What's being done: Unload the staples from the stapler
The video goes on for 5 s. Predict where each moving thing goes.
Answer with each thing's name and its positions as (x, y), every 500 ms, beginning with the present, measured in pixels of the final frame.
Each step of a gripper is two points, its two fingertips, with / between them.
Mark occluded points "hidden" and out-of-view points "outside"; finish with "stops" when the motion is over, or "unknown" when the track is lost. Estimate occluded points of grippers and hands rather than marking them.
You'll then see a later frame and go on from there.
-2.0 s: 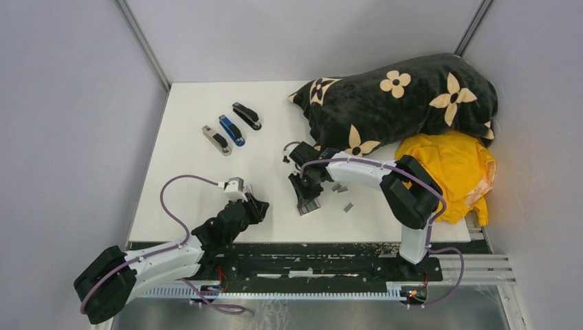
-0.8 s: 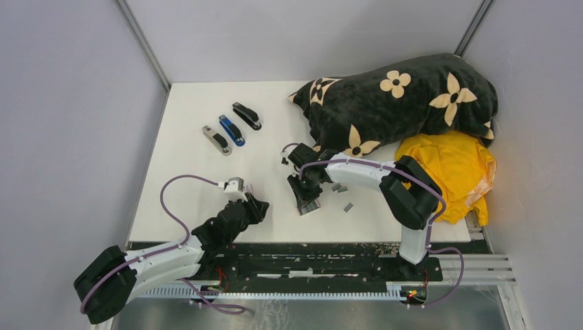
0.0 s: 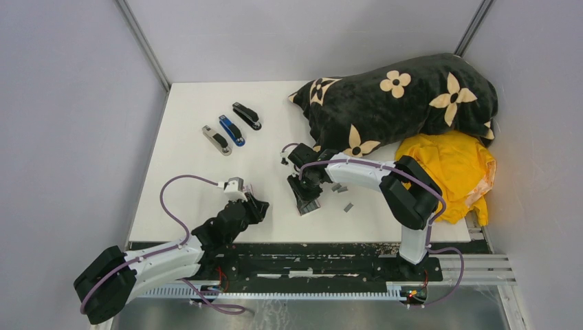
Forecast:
robot's right gripper: (300, 207)/(303, 205) (295, 204)/(299, 194) (311, 215)/(300, 191) (306, 212)/(298, 189) (303, 204)/(307, 196) (304, 211)/(308, 206) (301, 210)/(303, 207) stops

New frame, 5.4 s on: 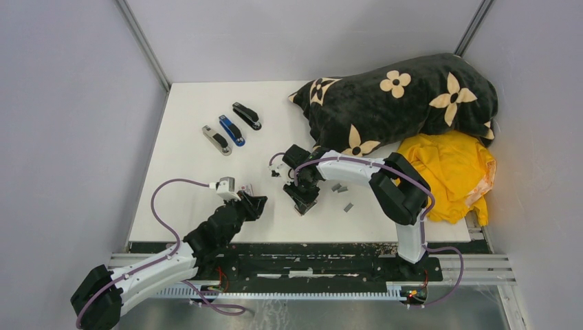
robot's left gripper: (262, 197)/(265, 197) (262, 198)/(265, 197) (262, 197)/(267, 196) (279, 214)/(279, 214) (300, 209)/(300, 209) (290, 192)/(290, 192) (296, 209)/(307, 208) (295, 207)/(308, 206) (298, 207)/(308, 208) (296, 206)/(301, 207) (282, 201)/(288, 202)
robot's right gripper: (302, 212)/(304, 210) (302, 209)/(303, 207) (301, 209)/(303, 206) (308, 190)/(309, 186) (311, 191)/(312, 187) (311, 191)/(312, 187) (312, 192)/(313, 185) stops

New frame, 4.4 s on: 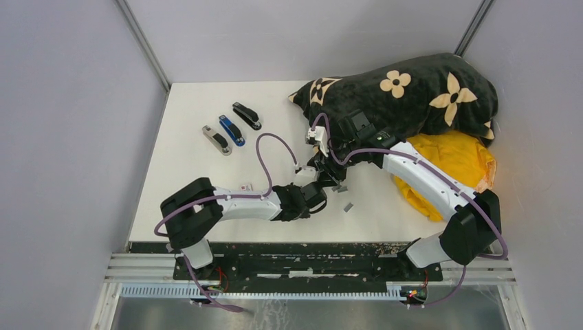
robot's left gripper: (297, 206)/(303, 207) (283, 200)/(289, 201) (278, 192)/(291, 196) (272, 191)/(278, 193) (277, 202)/(281, 202) (283, 207)/(287, 208) (285, 207)/(289, 208) stops
robot's right gripper: (315, 187)/(317, 180) (313, 189)/(314, 182) (317, 207)/(313, 183) (304, 208)/(299, 187) (303, 210)/(301, 190) stops

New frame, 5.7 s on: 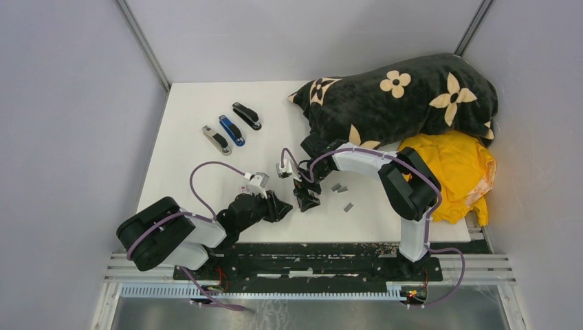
robot's right gripper: (301, 210)/(297, 193) (302, 211)/(298, 195) (302, 212)/(298, 197) (303, 212)/(299, 199) (304, 214)/(300, 203) (305, 214)/(300, 204) (304, 198)/(304, 193) (312, 203)/(313, 201) (308, 207)/(308, 205) stops

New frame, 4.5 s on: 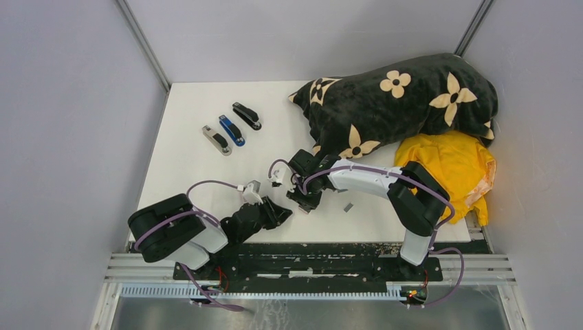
robot's left gripper: (288, 211)/(291, 211) (292, 212)/(294, 211) (293, 212)/(294, 211) (293, 212)/(295, 212) (293, 212)/(295, 212) (293, 212)/(295, 212) (293, 212)/(295, 212) (293, 212)/(295, 212) (292, 213)/(294, 212) (293, 202)/(298, 200) (284, 190)/(289, 186)
robot's right gripper: (305, 209)/(306, 207) (305, 210)/(306, 206) (306, 208)/(307, 204) (306, 208)/(307, 204) (305, 209)/(306, 205) (306, 210)/(307, 206) (306, 208)/(306, 206) (307, 205)/(307, 203) (306, 202)/(307, 201) (306, 193)/(307, 191) (304, 190)/(305, 189)

